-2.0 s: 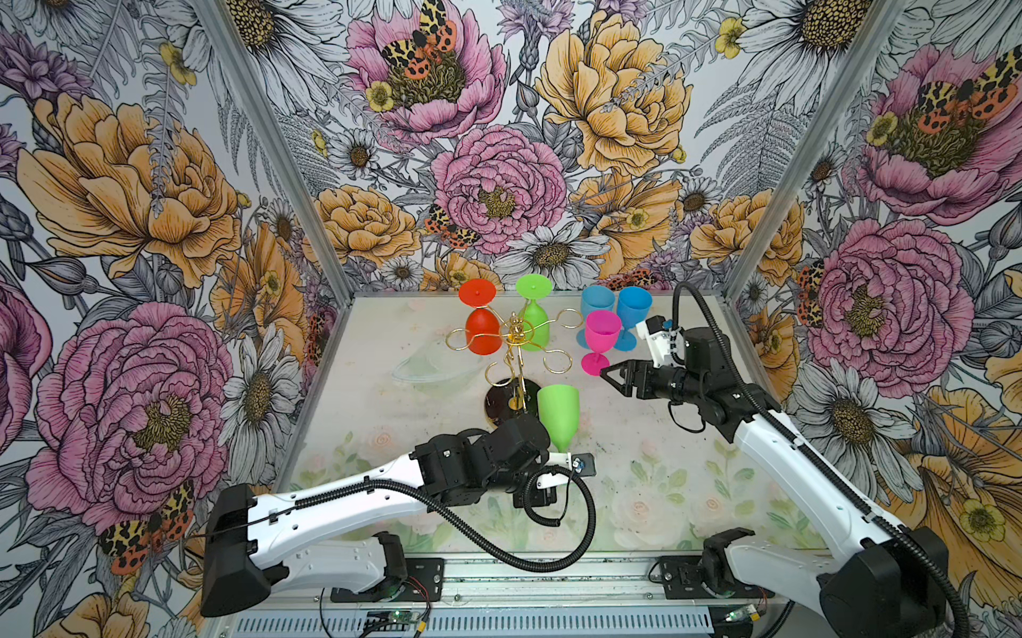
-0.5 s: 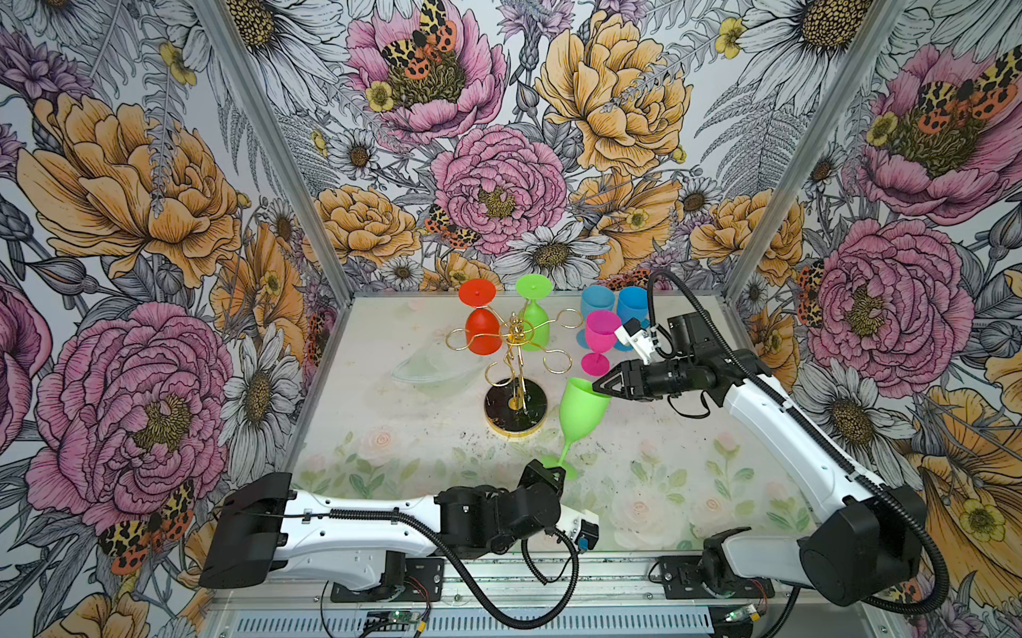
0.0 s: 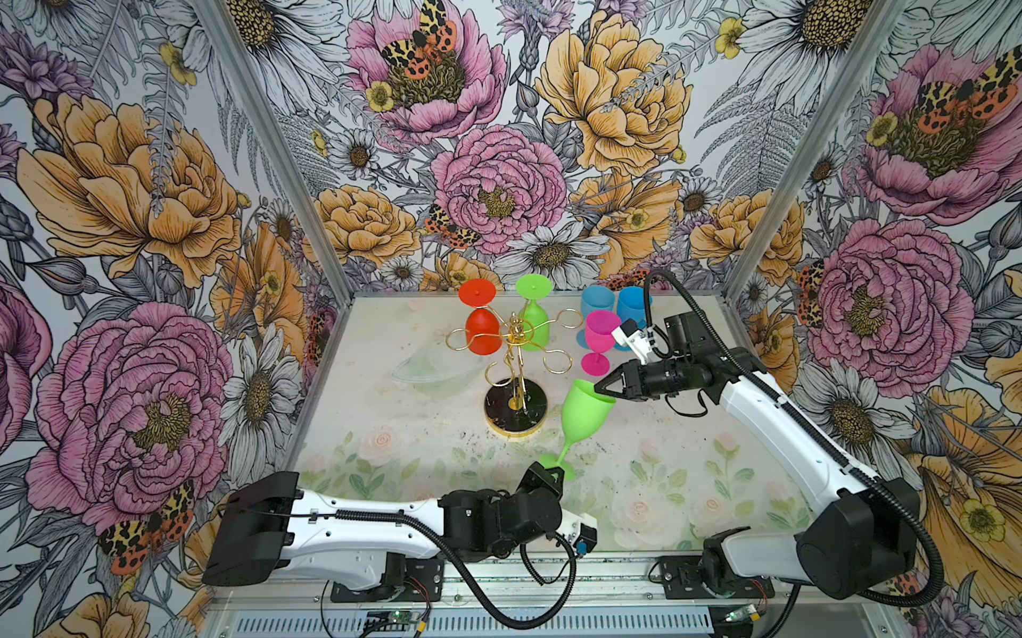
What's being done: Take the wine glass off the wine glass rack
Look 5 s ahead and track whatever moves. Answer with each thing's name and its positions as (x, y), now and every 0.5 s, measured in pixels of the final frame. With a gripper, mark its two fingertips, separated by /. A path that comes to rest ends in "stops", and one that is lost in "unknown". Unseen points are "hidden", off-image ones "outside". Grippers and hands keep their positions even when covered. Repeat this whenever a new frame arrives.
green plastic wine glass: (581, 418) (582, 416) (588, 406) (609, 392) (635, 376) (645, 358) (644, 345) (638, 341) stops
robot's left gripper: (561, 471)/(561, 471) (562, 469)/(559, 473) (568, 461)/(559, 485) (542, 431)/(560, 470) (482, 410)/(521, 441) (452, 403)/(495, 426) (422, 394)/(469, 407) (407, 387)/(453, 392) (397, 380)/(443, 380) stops
robot's right gripper: (595, 389)/(599, 390) (598, 389)/(599, 389) (609, 380)/(609, 380) (632, 368)/(633, 368) (662, 355)/(663, 355) (673, 339)/(673, 339) (668, 327)/(669, 327) (664, 325)/(664, 325) (661, 326)/(662, 326) (659, 324)/(660, 324) (651, 324)/(663, 324)

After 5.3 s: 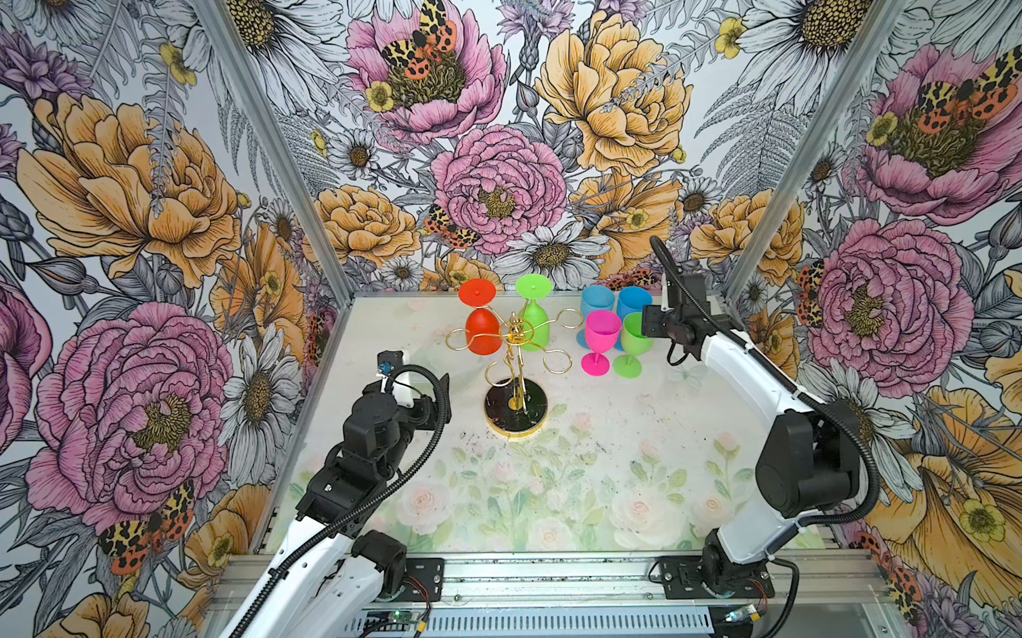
robot's right gripper: (647, 316)/(675, 318) (625, 293)/(650, 296) (584, 290)/(600, 295) (565, 284)/(576, 290) (551, 281)/(561, 287) (546, 285)/(553, 290) (544, 284)/(548, 287) (544, 279)/(544, 280) (541, 281)/(541, 281) (543, 286)/(544, 286) (545, 289)/(545, 289)

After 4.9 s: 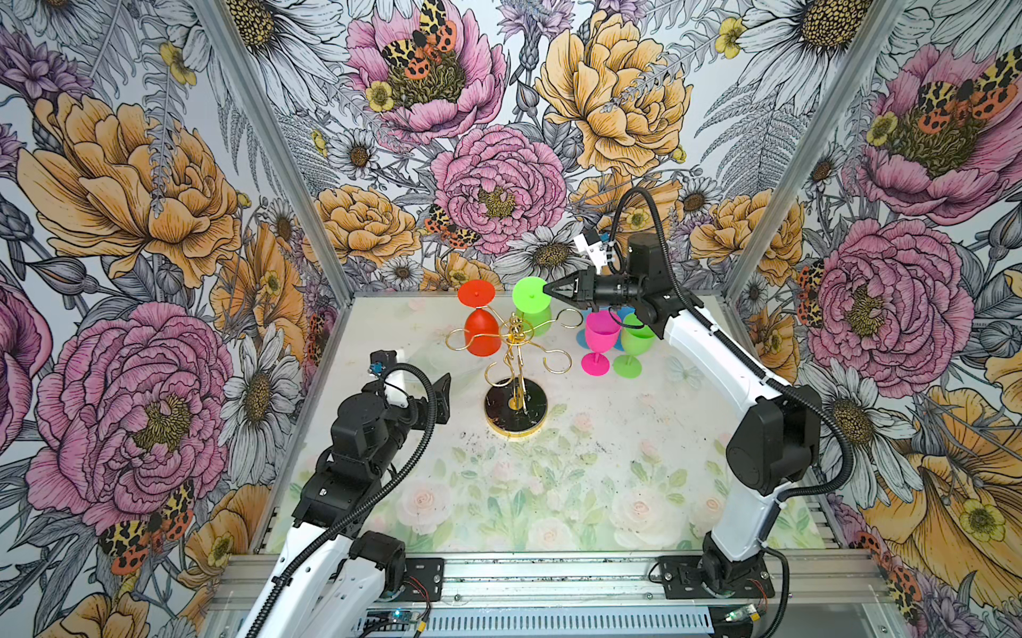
green plastic wine glass: (535, 308) (540, 309) (567, 300) (599, 297) (613, 326) (594, 373) (571, 405) (563, 414) (561, 414) (560, 417) (565, 434)
robot's left gripper: (403, 374)/(448, 376) (404, 374)/(449, 377) (420, 376)/(462, 381) (441, 380)/(479, 392) (470, 378)/(495, 398) (513, 399)/(526, 420) (538, 411)/(550, 427) (546, 415)/(553, 424) (551, 422)/(554, 425) (554, 427)/(555, 428) (562, 459)/(563, 460)
robot's right gripper: (545, 289)/(545, 289) (552, 290)/(552, 290) (580, 280)/(580, 280) (616, 279)/(616, 279) (634, 318)/(635, 318) (603, 377)/(604, 377) (579, 407)/(579, 406) (571, 414)/(572, 414) (571, 413)/(572, 413) (572, 414)/(574, 411) (601, 387)/(614, 383)

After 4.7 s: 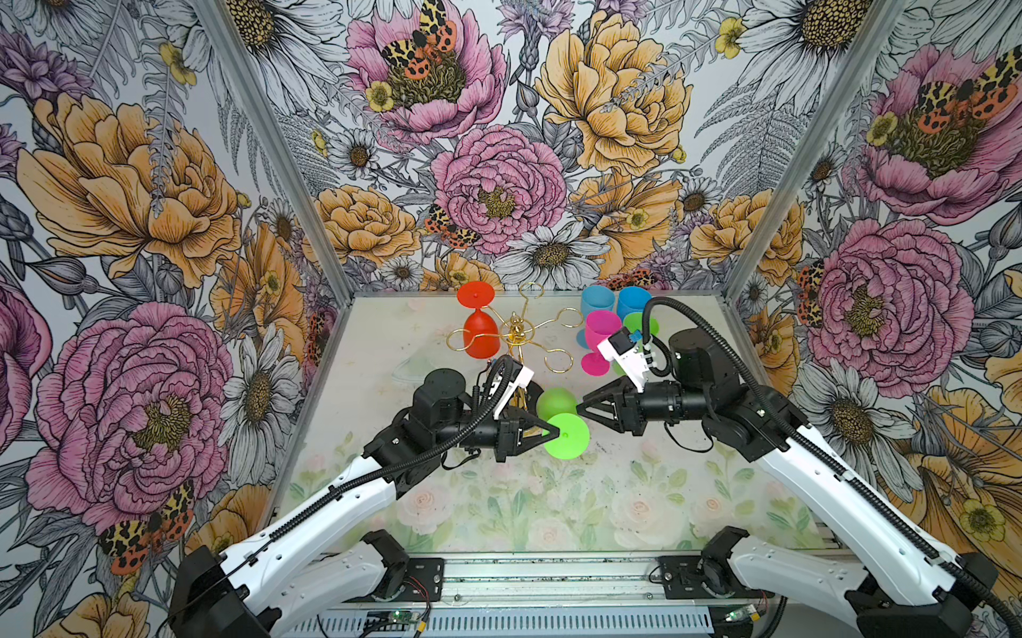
green plastic wine glass: (560, 419) (567, 442) (564, 433) (564, 429) (562, 426) (562, 423) (563, 420) (564, 418) (568, 411) (592, 389) (604, 373)
robot's left gripper: (558, 433)/(558, 434) (563, 472)/(563, 474) (560, 488)/(561, 490) (553, 485)/(553, 486) (545, 480)/(544, 482) (543, 472)/(543, 473) (540, 469)/(540, 470) (540, 465)/(538, 469) (541, 456)/(537, 478) (525, 436)/(541, 475) (478, 410)/(518, 443)
robot's right gripper: (578, 408)/(585, 401) (604, 386)/(620, 384) (598, 389)/(615, 389) (588, 389)/(603, 390) (581, 385)/(594, 386) (578, 389)/(587, 390) (579, 391)/(582, 391) (583, 393)/(583, 393) (590, 384)/(591, 384) (615, 365)/(615, 365) (628, 354)/(629, 354)

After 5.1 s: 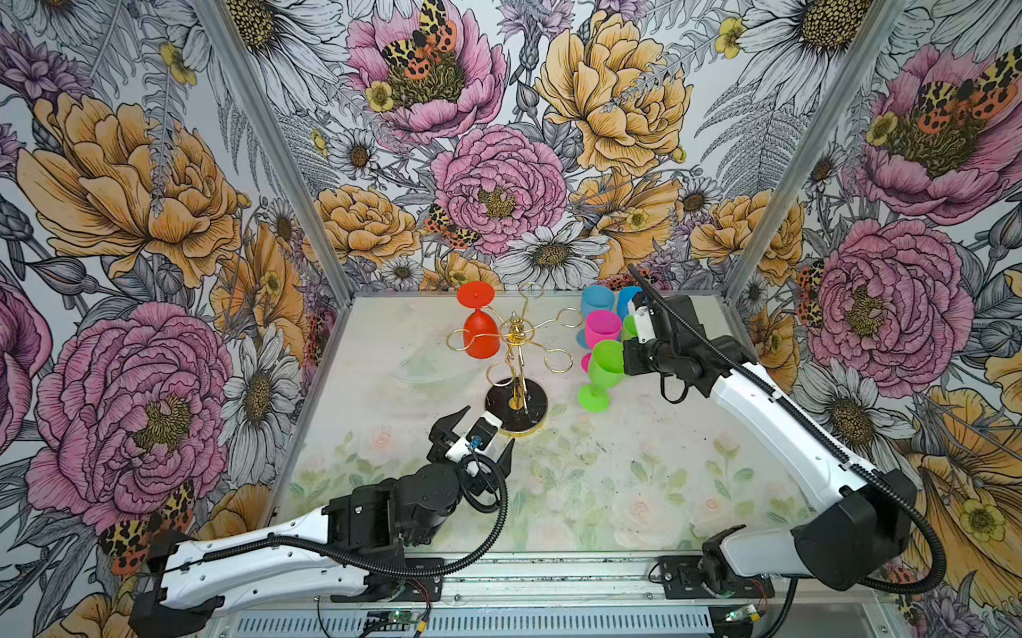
robot's left gripper: (470, 409)/(511, 439) (436, 400)/(482, 419) (421, 387)/(469, 399) (413, 384)/(462, 395) (416, 385)/(464, 396) (414, 379)/(462, 389) (401, 364)/(447, 367) (403, 329)/(439, 324) (433, 315)/(455, 304) (450, 305)/(463, 294) (459, 299)/(467, 291)
robot's right gripper: (628, 351)/(628, 351) (624, 351)/(625, 351) (623, 354)/(623, 354) (621, 352)/(622, 352) (619, 349)/(620, 349) (611, 350)/(624, 349) (607, 339)/(635, 337) (604, 363)/(630, 355) (607, 378)/(630, 368) (610, 384)/(633, 374) (608, 387)/(631, 377)

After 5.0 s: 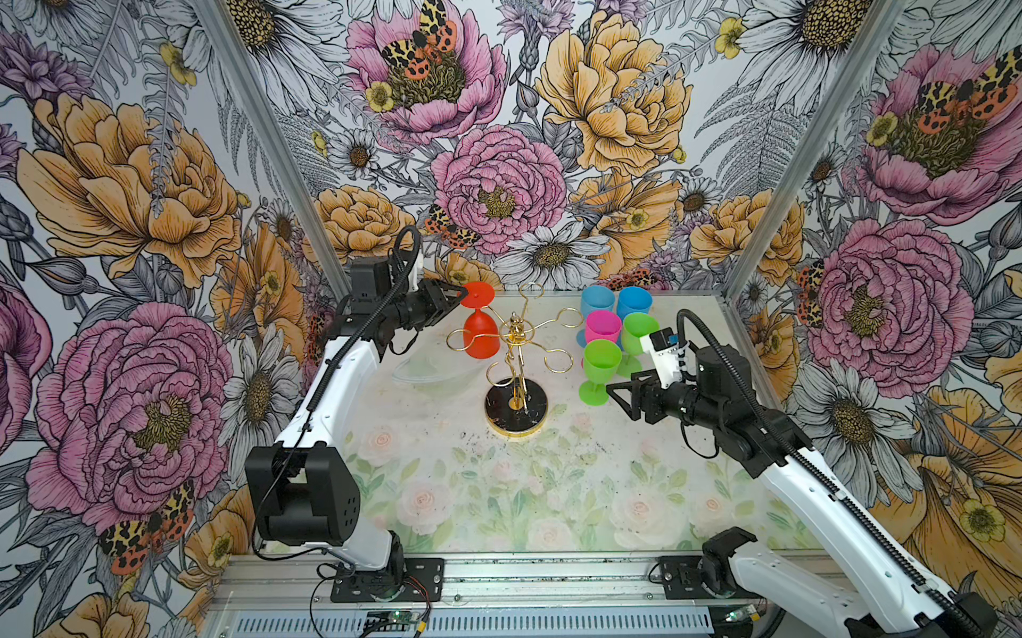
red plastic wine glass: (479, 322) (479, 322) (481, 321) (479, 314) (480, 313) (486, 318) (487, 314) (478, 300) (446, 302) (415, 324) (415, 369)
robot's left gripper: (459, 299)/(467, 291) (463, 297)/(467, 292) (466, 296)/(468, 294) (470, 287)/(470, 287) (470, 287)/(470, 286) (478, 294)/(478, 294) (485, 290)/(486, 290) (473, 274)/(473, 273) (439, 277)/(439, 276) (417, 300)/(417, 299) (417, 345)/(417, 345)

